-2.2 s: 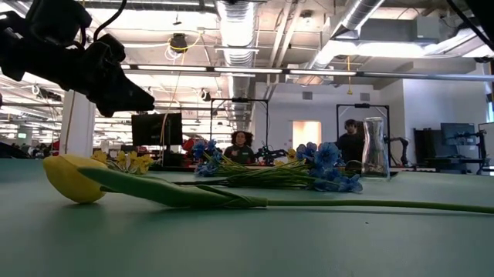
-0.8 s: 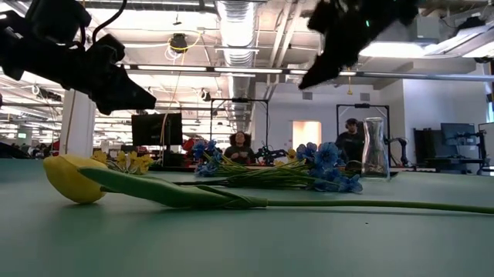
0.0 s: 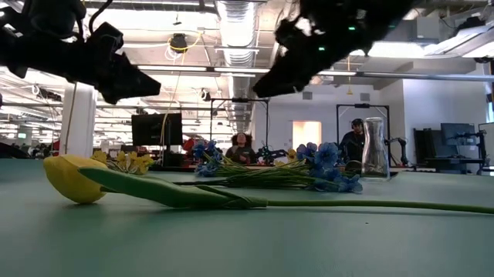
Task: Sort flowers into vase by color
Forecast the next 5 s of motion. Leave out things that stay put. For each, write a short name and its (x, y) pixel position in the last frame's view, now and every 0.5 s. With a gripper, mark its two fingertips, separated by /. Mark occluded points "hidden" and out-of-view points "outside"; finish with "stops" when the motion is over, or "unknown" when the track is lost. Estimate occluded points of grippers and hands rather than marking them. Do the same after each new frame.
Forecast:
blue flower bunch: (222, 162) (222, 162) (222, 162) (222, 162) (213, 162) (202, 162) (201, 162) (201, 162) (201, 162) (202, 152) (206, 102)
robot's right gripper: (252, 92)/(256, 98) (256, 143)/(260, 141) (267, 172)/(268, 170) (270, 181)/(270, 179) (259, 163)/(259, 163) (245, 124)/(245, 124) (252, 146)/(253, 149) (261, 171)/(260, 172) (259, 177)/(257, 177) (262, 174)/(262, 174) (248, 128)/(248, 128)

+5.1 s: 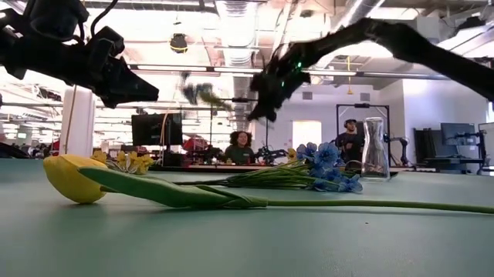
blue flower bunch: (207, 95) (183, 37) (185, 29) (170, 17) (171, 17) (165, 20) (164, 21) (162, 26) (162, 29) hidden hidden
robot's left gripper: (157, 97)/(158, 93) (159, 89)/(157, 82) (156, 98)/(155, 93) (162, 66)/(164, 60) (161, 33)/(160, 24) (158, 17)/(157, 7) (158, 17)/(157, 7) (158, 14)/(157, 5) (157, 7)/(157, 7) outside outside
robot's right gripper: (246, 117)/(246, 117) (238, 69)/(238, 70) (230, 82)/(230, 83) (192, 53)/(192, 54) (170, 21)/(170, 22) (163, 24)/(163, 25) (162, 23)/(162, 24) (155, 27)/(155, 27) (155, 24)/(159, 35) (198, 25)/(203, 48) outside/(185, 20)

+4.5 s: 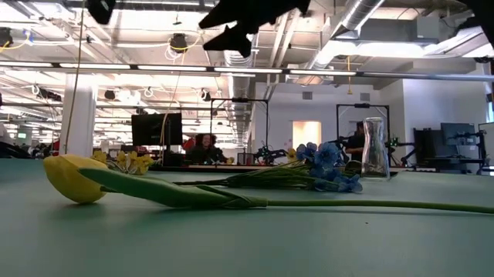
robot's right gripper: (199, 24)/(203, 47) outside/(185, 18) (163, 35)/(185, 55) (158, 32)/(182, 53) (158, 32)/(182, 52) stops

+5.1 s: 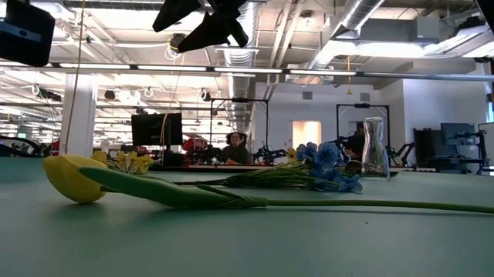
blue flower bunch: (303, 172) (303, 172) (303, 172) (303, 172) (303, 172) (303, 172) (303, 171) (303, 171) (303, 171) (298, 104) (275, 80)
robot's left gripper: outside outside outside outside (86, 10)/(68, 6) (135, 24)/(126, 19) (146, 42)/(139, 34) (145, 40)/(137, 31) (137, 51)/(128, 41) (135, 34)/(126, 21) (145, 45)/(144, 29)
robot's right gripper: (156, 28)/(180, 50) (159, 32)/(182, 52) (171, 48)/(195, 67) (191, 67)/(207, 81) (221, 125)/(229, 129) (232, 164)/(238, 163) (248, 189)/(250, 184) (236, 183)/(239, 181) (244, 190)/(244, 189) (251, 111)/(251, 110) (241, 82)/(240, 80)

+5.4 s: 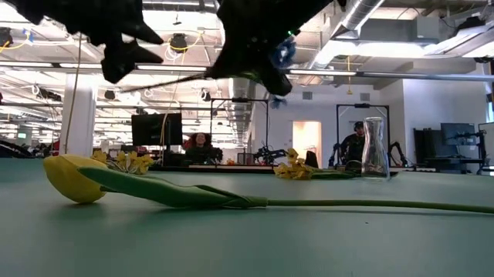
blue flower bunch: (253, 69) (238, 62) (234, 60) (233, 58) (223, 44) (206, 23) hidden hidden hidden hidden hidden
robot's left gripper: (162, 59)/(162, 44) (176, 68)/(176, 52) (178, 67)/(176, 50) (176, 61)/(176, 56) (177, 61)/(177, 60) (183, 55)/(183, 55) outside outside outside outside outside
robot's right gripper: (214, 77)/(212, 74) (196, 60)/(195, 57) (194, 61)/(193, 58) (193, 61)/(192, 57) (189, 53)/(187, 46) (187, 54)/(184, 34) (205, 81)/(205, 79) (201, 77)/(203, 78) (197, 71)/(199, 74) (192, 61)/(194, 68) (192, 59)/(195, 67)

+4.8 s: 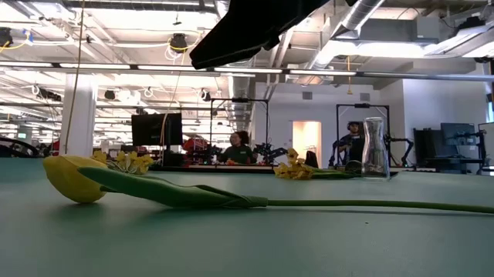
blue flower bunch: hidden hidden hidden hidden hidden hidden hidden hidden hidden (46, 31) (100, 32)
blue flower bunch: hidden hidden hidden hidden hidden hidden hidden hidden hidden (66, 31) (125, 34)
blue glass vase: hidden hidden hidden hidden hidden hidden hidden hidden hidden (52, 119) (100, 113)
robot's right gripper: (192, 59)/(194, 67) (174, 60)/(177, 71) (46, 39)/(70, 63) outside outside outside outside outside outside outside (100, 74)/(111, 91)

